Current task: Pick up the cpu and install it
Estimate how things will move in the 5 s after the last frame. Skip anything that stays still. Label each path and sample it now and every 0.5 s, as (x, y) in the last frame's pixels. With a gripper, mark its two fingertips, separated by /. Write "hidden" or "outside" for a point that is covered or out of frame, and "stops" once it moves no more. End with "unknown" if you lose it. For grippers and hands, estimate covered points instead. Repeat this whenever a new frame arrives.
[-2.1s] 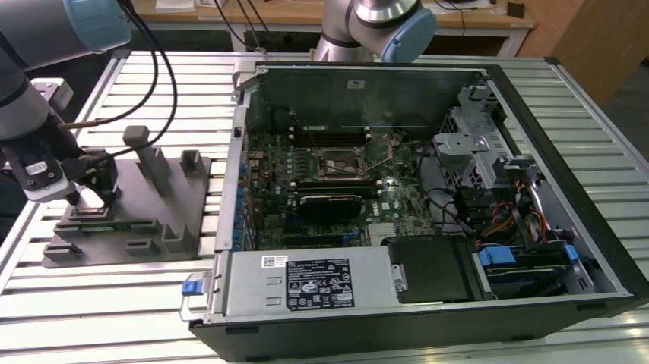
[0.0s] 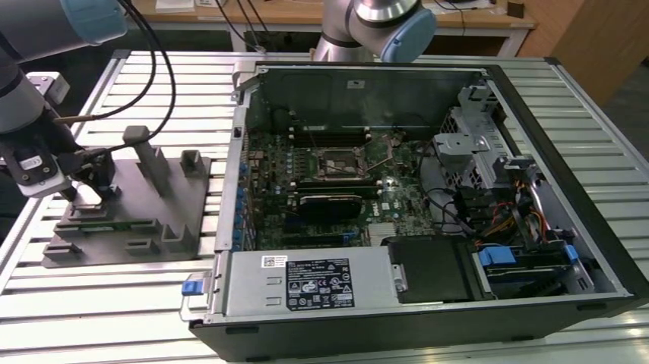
silver CPU chip: (88, 195) (86, 193) (85, 191) (83, 190) (82, 188) (81, 187) stops
gripper: (111, 202)/(82, 203) (110, 201)/(81, 202) (108, 199)/(79, 200) (108, 198)/(79, 199) (106, 196)/(77, 197) (105, 194)/(75, 195) stops

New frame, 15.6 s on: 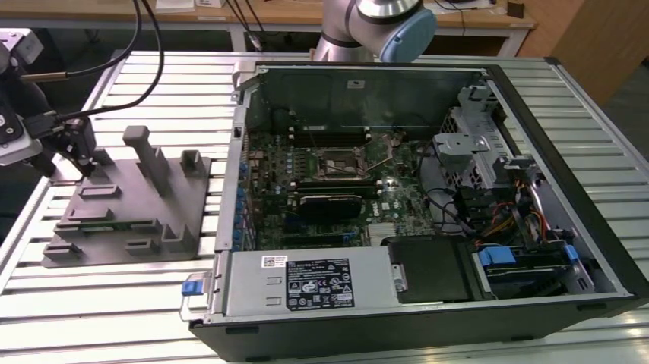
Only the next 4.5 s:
gripper: (93, 179)/(62, 180) (92, 179)/(61, 180) (92, 178)/(61, 179) (92, 177)/(60, 178) (91, 177)/(60, 178) (91, 176)/(59, 177) (89, 174)/(57, 175) (86, 171)/(54, 172) stops

